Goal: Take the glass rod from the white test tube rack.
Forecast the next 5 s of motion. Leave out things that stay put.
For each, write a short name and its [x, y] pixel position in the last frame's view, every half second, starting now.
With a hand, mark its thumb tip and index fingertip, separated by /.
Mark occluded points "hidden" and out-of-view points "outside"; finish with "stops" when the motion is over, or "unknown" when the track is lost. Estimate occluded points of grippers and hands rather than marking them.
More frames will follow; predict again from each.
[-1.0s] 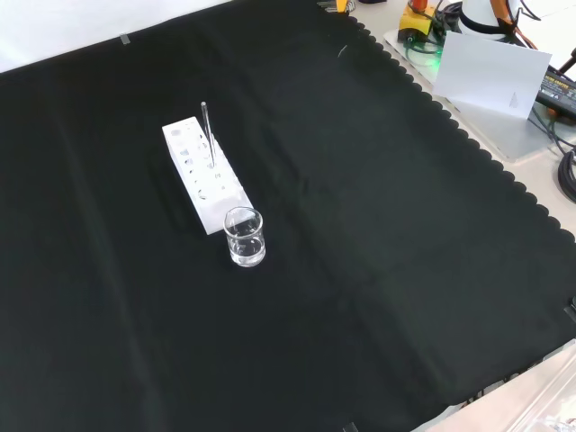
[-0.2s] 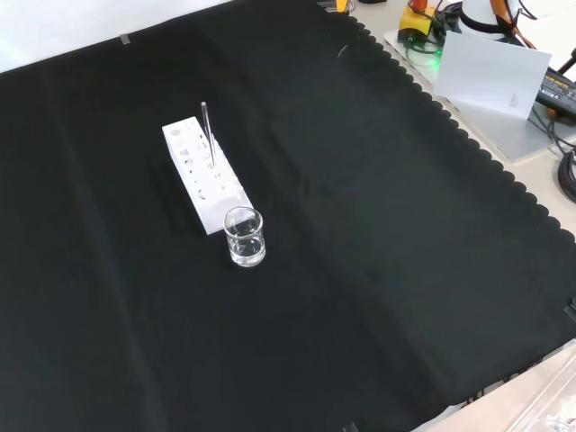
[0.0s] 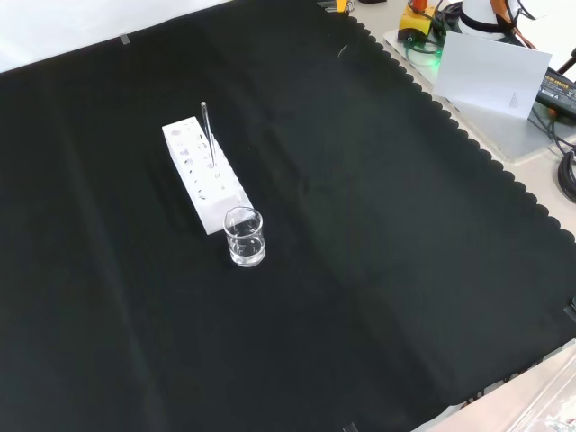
white robot hand: outside outside outside outside outside [265, 20]/[200, 0] [243, 51]/[177, 37] [239, 73]/[181, 69] [226, 91]/[182, 91] [217, 103]/[179, 104] [220, 113]/[183, 113]

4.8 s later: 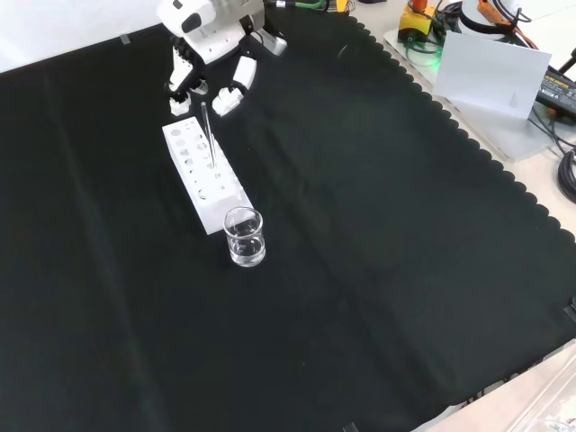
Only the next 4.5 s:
clear glass rod: [211, 147] [211, 147] [212, 147] [213, 148] [214, 148] [214, 148] [211, 146] [209, 144] [211, 131] [218, 114]
white robot hand: [216, 109]/[181, 111] [227, 118]/[187, 116] [223, 119]/[189, 119] [218, 120]/[188, 120] [219, 121]/[194, 123] [219, 122]/[199, 125] [215, 118]/[199, 121] [211, 114]/[200, 116] [213, 100]/[203, 104] [224, 73]/[213, 76]

